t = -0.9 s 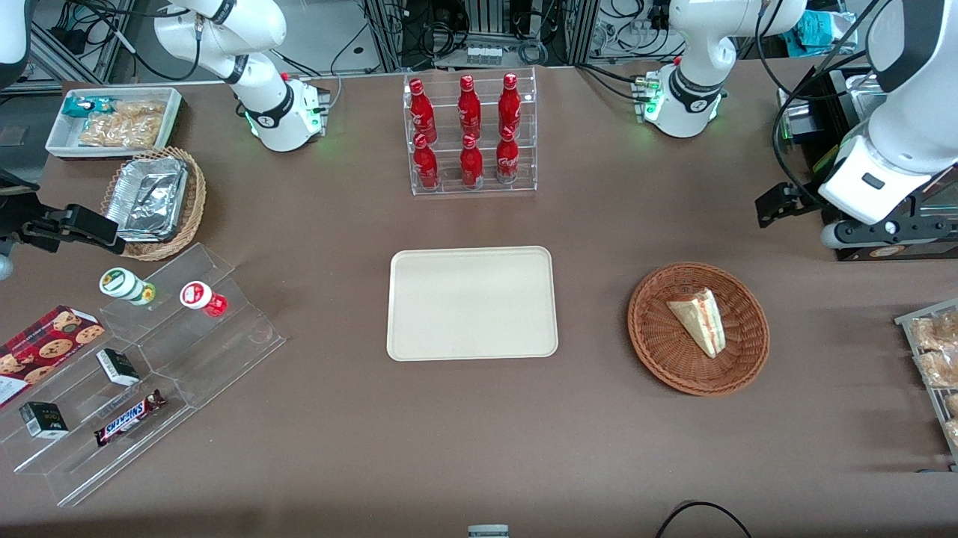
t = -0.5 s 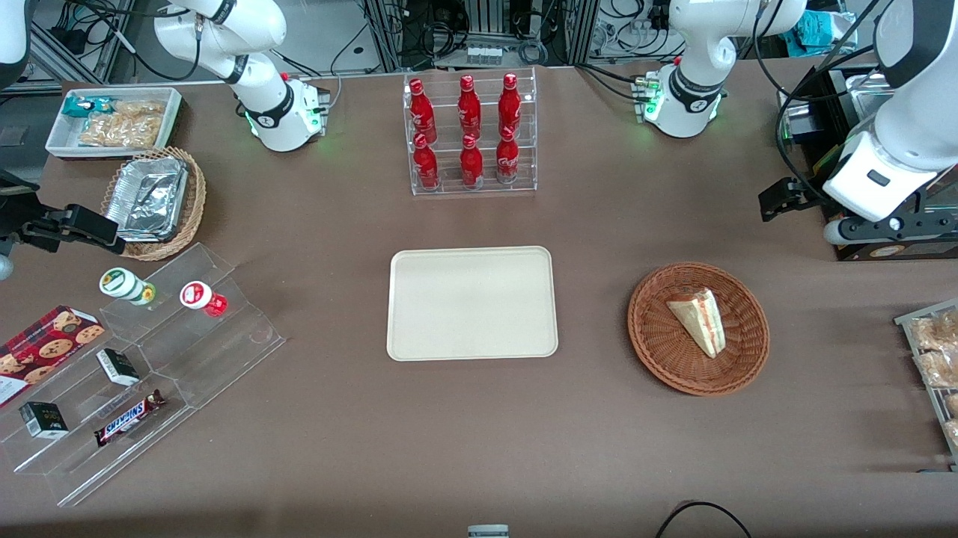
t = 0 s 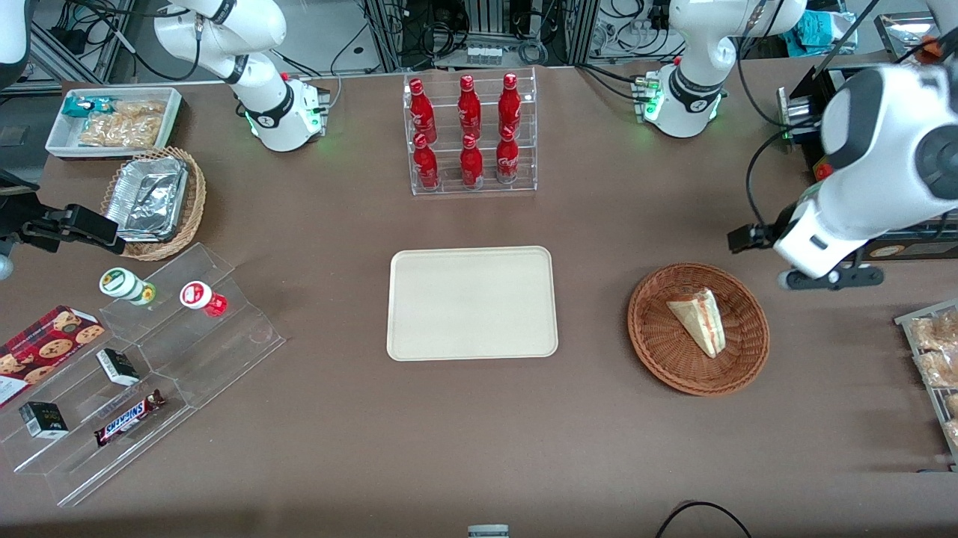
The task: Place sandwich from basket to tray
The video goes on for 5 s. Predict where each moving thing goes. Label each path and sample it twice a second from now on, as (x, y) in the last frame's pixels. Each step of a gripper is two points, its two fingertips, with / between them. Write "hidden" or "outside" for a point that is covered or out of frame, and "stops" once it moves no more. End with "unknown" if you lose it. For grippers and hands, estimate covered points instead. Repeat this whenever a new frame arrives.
triangular sandwich: (699, 320) (699, 320) (699, 320) (699, 319) (694, 318) (655, 319) (592, 311) (529, 303) (483, 298) stops
gripper: (735, 249)/(787, 246) (704, 281)/(749, 276) (696, 308)/(728, 286) (684, 316)/(705, 296) (702, 301)/(708, 297) (644, 301)/(650, 299) (557, 289)/(563, 288) (495, 280)/(501, 280) (481, 279)/(486, 278) (475, 282)/(489, 279) (470, 283)/(511, 275)

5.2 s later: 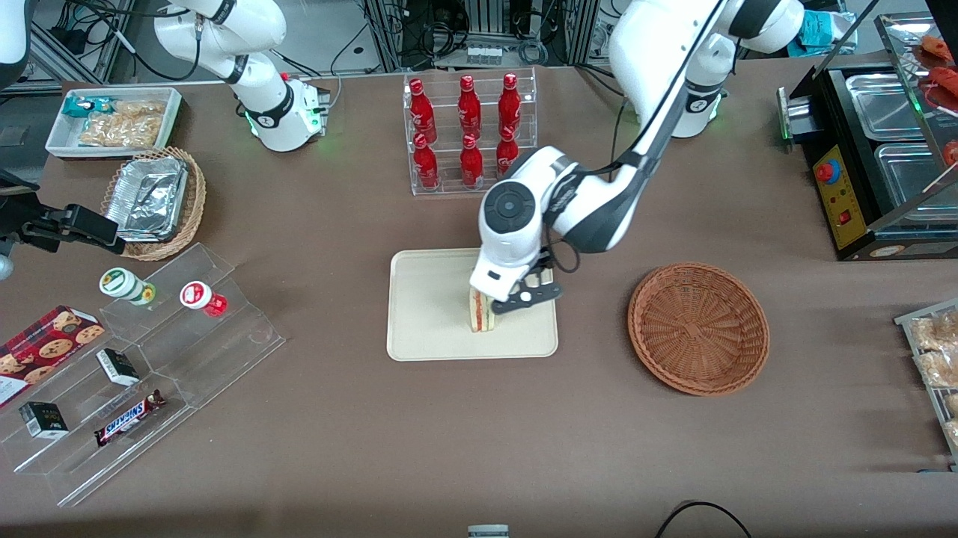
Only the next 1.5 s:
gripper: (494, 286)/(535, 273) (575, 299)/(617, 283) (656, 263)/(703, 252) (730, 218)/(783, 219)

